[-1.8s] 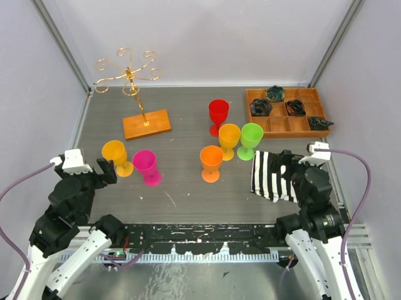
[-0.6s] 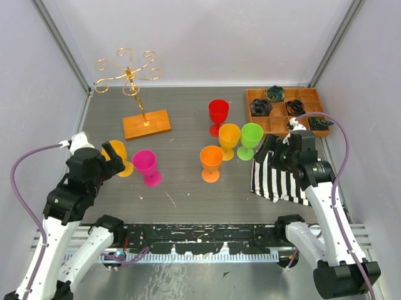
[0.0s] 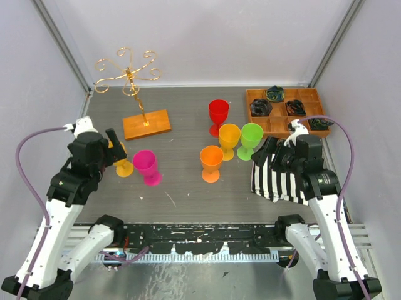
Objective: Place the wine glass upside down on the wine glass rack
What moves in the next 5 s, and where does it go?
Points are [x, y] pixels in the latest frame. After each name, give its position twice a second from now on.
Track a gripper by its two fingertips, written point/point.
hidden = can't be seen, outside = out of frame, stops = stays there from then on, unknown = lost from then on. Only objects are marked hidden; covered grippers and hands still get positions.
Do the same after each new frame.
gold wine glass rack with wooden base: [136, 99] [136, 99] [136, 99] [136, 99] [136, 99] [136, 99] [134, 98] [134, 99] [149, 98] [166, 103] [177, 110]
robot's left gripper: [96, 154]/[120, 145] [91, 146]/[114, 135] [93, 160]/[115, 151] [93, 166]/[115, 157] [99, 167]/[121, 159] stops
robot's right gripper: [253, 157]/[273, 161] [251, 142]/[271, 146] [223, 120]/[240, 124] [184, 100]/[199, 107] [166, 78]/[177, 88] [154, 72]/[161, 79] [154, 73]/[154, 74] [160, 79]/[160, 80] [178, 82]/[178, 82] [188, 87]/[188, 88] [202, 94]/[203, 95]

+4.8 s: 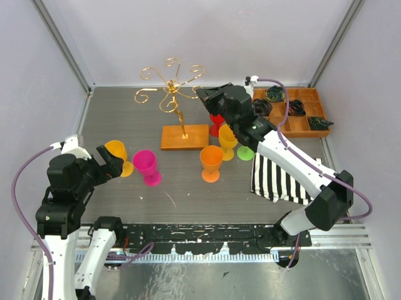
gold wine glass rack with wooden base: [176, 109] [180, 113] [184, 116] [187, 119] stops
robot's right gripper: [199, 91]/[199, 92] [208, 99]/[208, 100] [212, 104]/[212, 105] [214, 108]/[214, 109] [215, 106]/[216, 112] [225, 97]/[228, 113] [242, 113]/[255, 122] [232, 159]/[249, 155] [225, 171]/[238, 161] [219, 172]/[231, 162] [219, 177]/[231, 166]

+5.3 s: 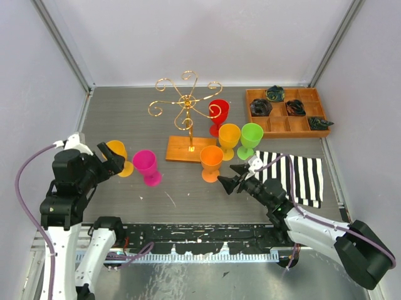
orange wine glass: [211, 163] [211, 163] [211, 163] [211, 163] [211, 163] [211, 163] [211, 161] [211, 160] [212, 160] [218, 160] [233, 155]
robot's left gripper: [103, 166]/[123, 157] [110, 165]/[129, 156] [109, 165]/[128, 156] [109, 165]/[128, 156] [111, 164]/[130, 156] [111, 164]/[130, 155] [111, 164]/[130, 155] [111, 164]/[130, 155] [111, 163]/[130, 155] [106, 163]/[126, 156] [98, 155]/[120, 151]
robot's right gripper: [218, 176]/[230, 166] [215, 180]/[227, 170] [213, 180]/[223, 171] [209, 175]/[218, 166] [207, 172]/[215, 164] [206, 171]/[213, 164] [206, 170]/[212, 164] [208, 168]/[210, 166] [208, 167]/[209, 166] [210, 169]/[211, 167] [217, 161]/[219, 159]

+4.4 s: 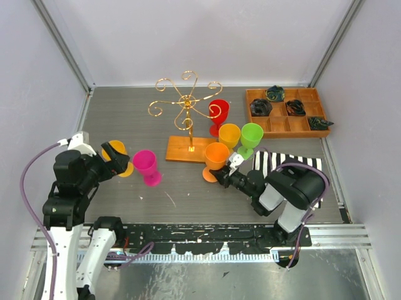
orange wine glass: [216, 161] [231, 155] [246, 150] [262, 145] [263, 145] [264, 145] [262, 148] [261, 156] [257, 158] [244, 164] [218, 161]
robot's left gripper: [107, 163]/[127, 156] [98, 157]/[120, 152] [106, 141]/[128, 141] [118, 136]/[134, 133] [151, 135]/[165, 135] [195, 150]/[209, 153] [217, 153]/[231, 155] [222, 151]/[231, 152] [227, 153]/[228, 153] [213, 148]/[213, 148] [186, 145]/[186, 145]
robot's right gripper: [210, 169]/[212, 167] [216, 163]/[217, 161] [234, 152]/[236, 150] [241, 157]/[243, 155] [242, 156]/[244, 155] [241, 154]/[243, 153] [235, 154]/[236, 151] [236, 155]/[237, 152] [232, 157]/[234, 154] [228, 168]/[238, 151] [237, 158]/[250, 151]

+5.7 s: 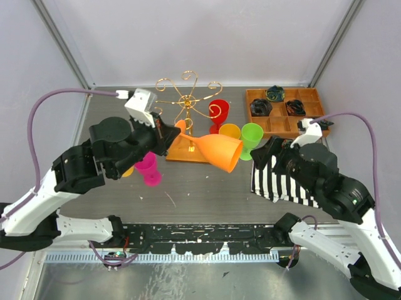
orange wine glass: [213, 149] [229, 155] [239, 159] [241, 162] [241, 165] [239, 166] [238, 167] [237, 168] [235, 169] [230, 170] [232, 168]
robot's left gripper: [179, 128]/[179, 128] [197, 134]/[197, 134] [203, 134]/[203, 134] [208, 137]/[208, 137] [208, 138]/[208, 138] [208, 140]/[208, 140] [208, 141]/[208, 141] [208, 142]/[208, 142] [207, 143]/[207, 143] [198, 140]/[203, 144] [183, 136]/[204, 151]
robot's right gripper: [252, 151]/[275, 153] [270, 116]/[296, 116] [225, 124]/[244, 117] [218, 135]/[227, 129] [215, 145]/[221, 139] [212, 153]/[216, 149] [214, 155]/[216, 153] [213, 157]/[215, 155] [212, 158]/[213, 156] [208, 157]/[209, 155] [211, 150]/[213, 149]

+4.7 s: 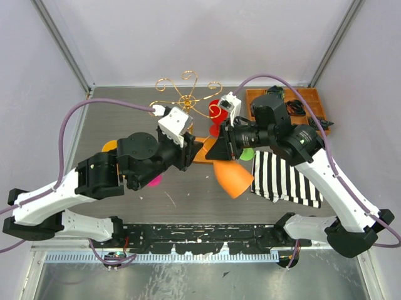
orange wine glass: [229, 171] [233, 166] [236, 166] [235, 168] [235, 169] [235, 169] [235, 169] [232, 165] [226, 160] [219, 151] [208, 139]
robot's left gripper: [196, 138]/[203, 143] [173, 134]/[198, 149] [160, 123]/[185, 132] [156, 108]/[180, 115] [180, 98]/[196, 105] [181, 96]/[191, 100] [184, 94]/[191, 97] [187, 96]/[189, 97] [185, 95]/[187, 96] stops
robot's right gripper: [206, 156]/[208, 155] [218, 148]/[220, 146] [230, 145]/[232, 144] [228, 150]/[230, 149] [229, 149]/[231, 148] [230, 151]/[232, 150] [230, 150]/[232, 150] [231, 150]/[233, 149] [225, 149]/[227, 148] [214, 141]/[216, 138] [203, 129]/[205, 127]

